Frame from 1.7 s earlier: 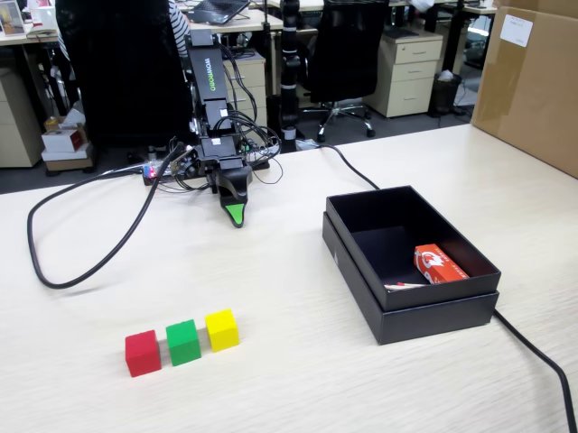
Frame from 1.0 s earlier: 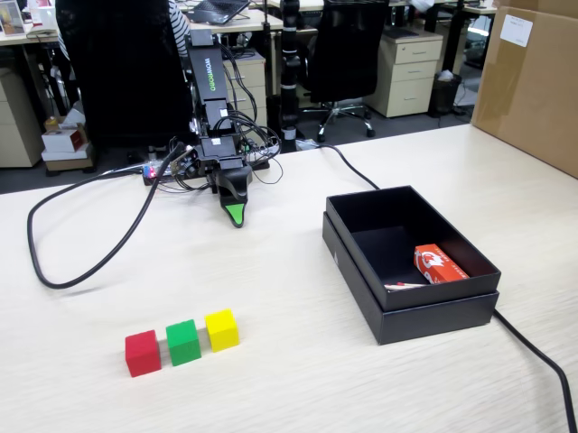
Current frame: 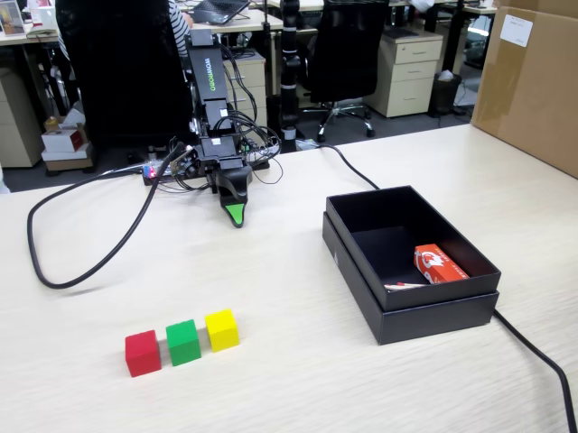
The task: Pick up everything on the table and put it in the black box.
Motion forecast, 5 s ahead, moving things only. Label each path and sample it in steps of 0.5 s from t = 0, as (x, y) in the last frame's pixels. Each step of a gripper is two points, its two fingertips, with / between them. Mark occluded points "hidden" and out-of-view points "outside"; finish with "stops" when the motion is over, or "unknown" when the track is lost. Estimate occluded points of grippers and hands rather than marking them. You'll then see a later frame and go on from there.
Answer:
red cube: (143, 353) (143, 353) (143, 353) (143, 353) (143, 353) (143, 353) (139, 347) (133, 318) (219, 205) (350, 194) (377, 210)
black robot gripper: (238, 225)/(238, 202) (236, 218)/(237, 201) (233, 211)/(235, 200) (197, 246)/(194, 247) (152, 293)/(142, 304) (142, 326)/(134, 349) (143, 335)/(138, 361) (136, 317)/(135, 336) (217, 206)/(228, 219) (345, 194)/(368, 201) (328, 199)/(345, 202)

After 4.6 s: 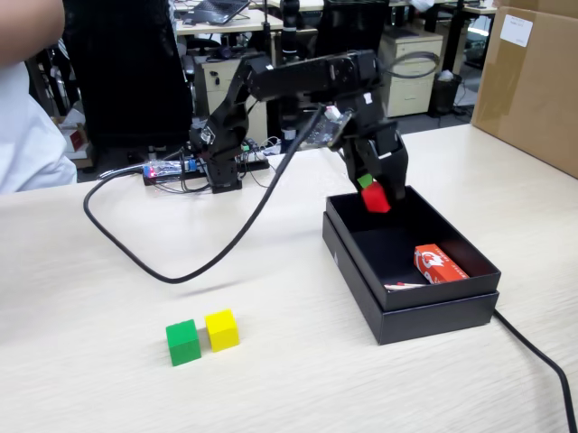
red cube: (377, 198) (378, 213) (378, 228) (379, 243) stops
green cube: (183, 343) (183, 343) (183, 343) (183, 343) (183, 343) (183, 343) (182, 334) (181, 278) (298, 172) (362, 219) (371, 247)
black robot gripper: (372, 198)/(397, 203) (317, 200)/(332, 201) (261, 202)/(267, 199) (206, 204)/(201, 198) (176, 252)/(163, 262) (180, 304)/(174, 326) (181, 326)/(178, 349) (180, 279)/(177, 298) (294, 177)/(312, 186) (357, 222)/(378, 231) (365, 246)/(385, 256)

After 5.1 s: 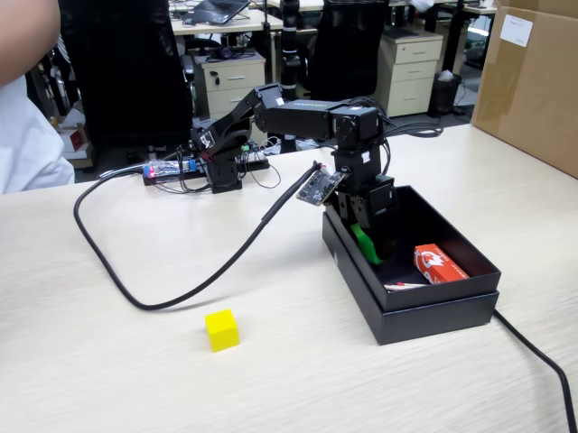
green cube: (372, 250) (377, 256) (381, 262) stops
yellow cube: (221, 330) (221, 330) (221, 330) (221, 330) (221, 330) (218, 320) (293, 209) (357, 205) (380, 228) (383, 237) (385, 238)
black robot gripper: (366, 247)/(386, 258) (309, 238)/(321, 246) (251, 229)/(257, 235) (225, 256)/(229, 269) (220, 306)/(226, 333) (217, 317)/(219, 339) (287, 211)/(301, 223) (350, 206)/(372, 214) (372, 227)/(397, 236) (373, 230)/(408, 240) (333, 212)/(364, 216)

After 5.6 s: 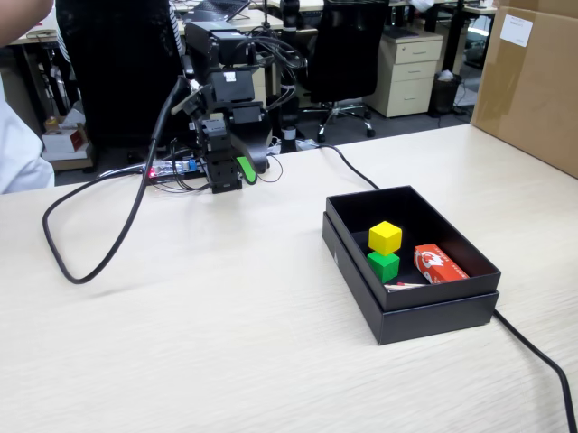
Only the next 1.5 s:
black robot gripper: (252, 182)/(262, 172) (240, 205)/(246, 195) (234, 220)/(236, 202) (233, 225)/(234, 201)

